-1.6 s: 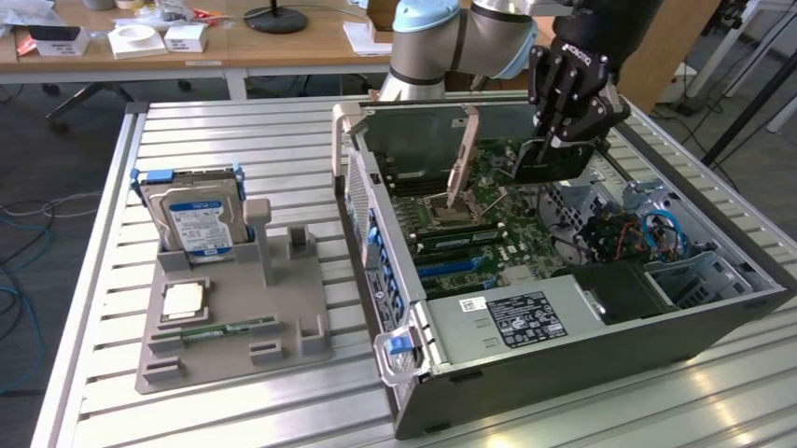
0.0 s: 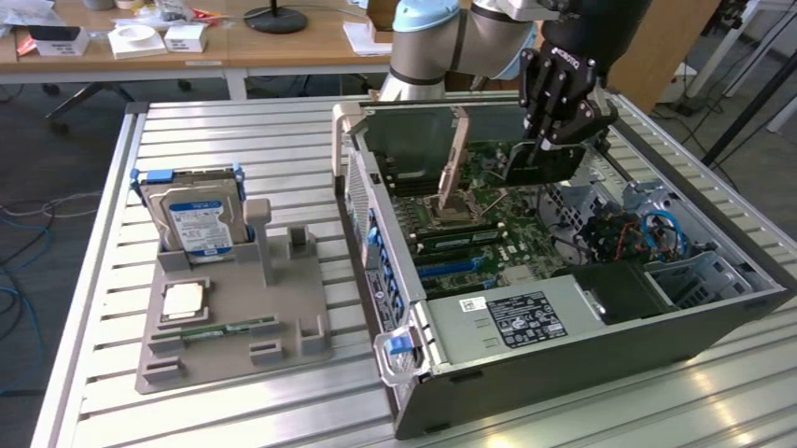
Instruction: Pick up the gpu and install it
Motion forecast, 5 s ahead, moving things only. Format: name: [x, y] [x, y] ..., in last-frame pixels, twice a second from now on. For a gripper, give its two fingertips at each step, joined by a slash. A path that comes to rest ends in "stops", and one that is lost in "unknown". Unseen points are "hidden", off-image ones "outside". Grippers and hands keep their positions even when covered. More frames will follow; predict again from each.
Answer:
graphics card with metal bracket: [517, 164] [514, 170] [511, 176] [508, 182] [507, 184] [504, 187] [499, 190] [498, 193] [496, 196] stops
gripper: [527, 154]/[535, 163] [525, 160]/[532, 169] [522, 167]/[529, 176] [519, 173]/[526, 182] [518, 176]/[525, 185] [515, 177]/[521, 186] [511, 181]/[518, 190] [508, 187]/[515, 196] stops

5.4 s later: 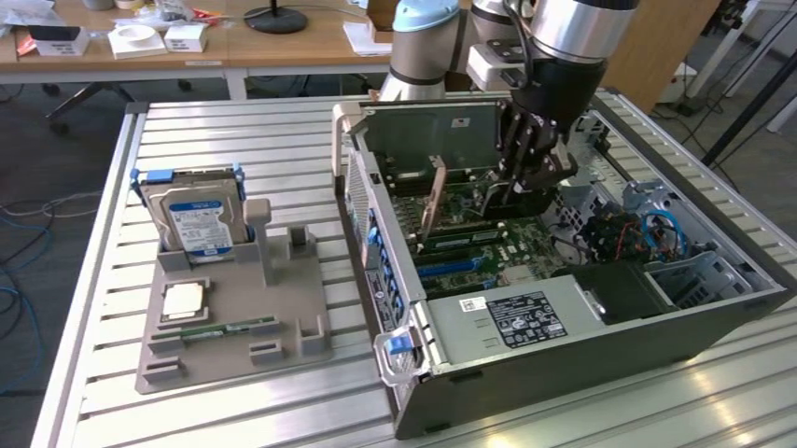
graphics card with metal bracket: [492, 203] [491, 204] [490, 205] [488, 208] [487, 211] [485, 214] [483, 217] [481, 219] [478, 221] stops
gripper: [504, 193]/[510, 202] [504, 193]/[509, 202] [502, 197]/[508, 206] [500, 202]/[505, 211] [499, 203]/[505, 213] [497, 205]/[503, 215] [494, 210]/[500, 219] [493, 212]/[499, 222] [490, 213]/[495, 223] [488, 216]/[494, 225] [487, 219]/[492, 229]

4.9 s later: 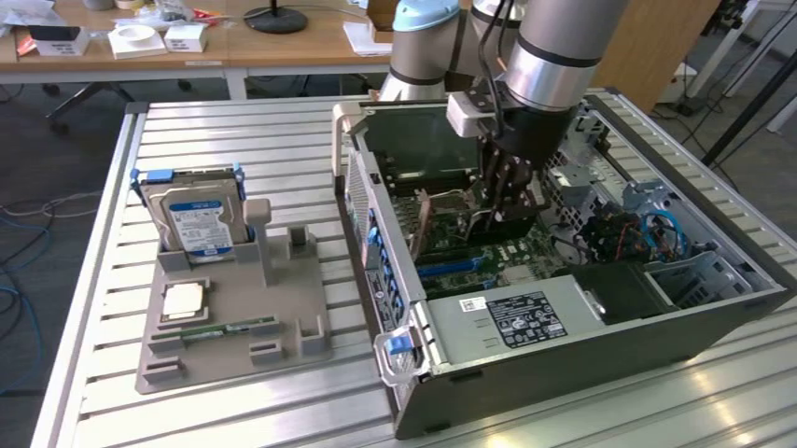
graphics card with metal bracket: [476, 227] [474, 228] [472, 229] [471, 231] [469, 234] [468, 236] [466, 238] [465, 241] stops
gripper: [487, 219]/[492, 228] [486, 220]/[491, 229] [483, 222]/[488, 231] [482, 223]/[487, 233] [481, 225]/[486, 234] [480, 228]/[485, 237] [478, 228]/[483, 237] [476, 231]/[481, 240] [474, 235]/[479, 244] stops

